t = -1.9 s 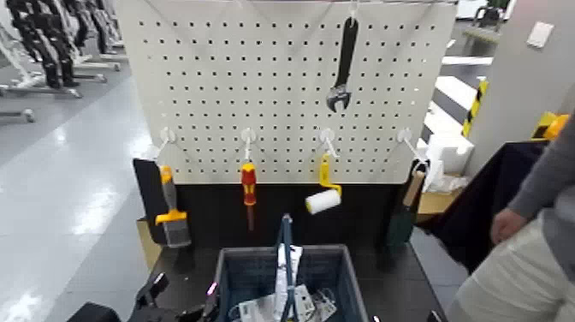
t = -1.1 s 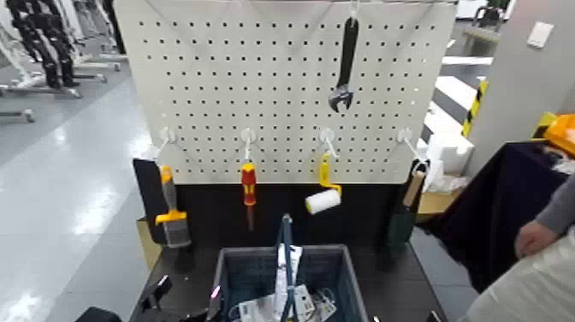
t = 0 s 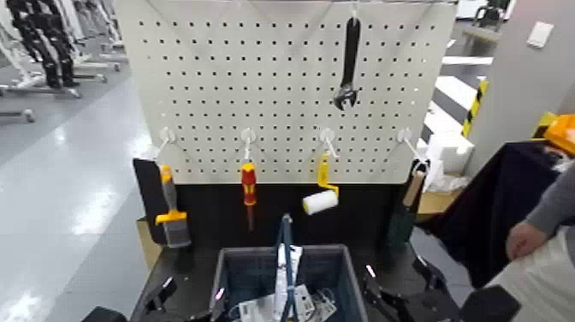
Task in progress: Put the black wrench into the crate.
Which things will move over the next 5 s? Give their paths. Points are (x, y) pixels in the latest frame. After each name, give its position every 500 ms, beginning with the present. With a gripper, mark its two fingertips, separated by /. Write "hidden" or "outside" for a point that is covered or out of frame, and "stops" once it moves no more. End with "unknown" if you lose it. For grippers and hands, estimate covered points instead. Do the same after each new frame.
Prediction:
black adjustable wrench: (349, 66) (348, 66) (346, 66) (347, 67) (348, 66) (347, 66) (346, 66) (346, 65) (347, 61) (348, 57) (357, 48)
robot's left gripper: (175, 285)/(225, 295) (178, 285)/(227, 295) (181, 282)/(230, 293) (184, 280)/(232, 291) (186, 277)/(234, 289) (189, 275)/(237, 287) (191, 273)/(239, 286) stops
robot's right gripper: (367, 276)/(417, 263) (358, 241)/(404, 226) (351, 207)/(393, 191) (345, 171)/(387, 154) (345, 134)/(386, 117) (339, 102)/(380, 84) (329, 85)/(370, 66) (334, 69)/(353, 61) (342, 63)/(344, 62) (346, 55)/(348, 54) (359, 37)/(361, 36)

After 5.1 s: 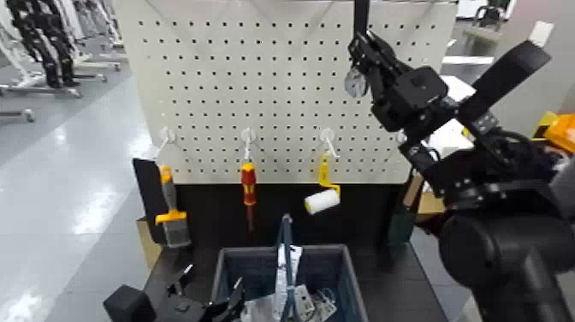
black adjustable wrench: (358, 47) (349, 119) (342, 190) (333, 239) (329, 258) (326, 268) (319, 288) (309, 304) stops
robot's right gripper: (357, 42)/(359, 42) (344, 113)/(345, 112) (342, 187)/(343, 187) (332, 232)/(333, 232) (327, 255)/(328, 255) (325, 266)/(326, 266) (325, 271)/(330, 270) (321, 275)/(347, 268) (322, 275)/(356, 266) (336, 268)/(379, 255) (359, 293)/(410, 283)

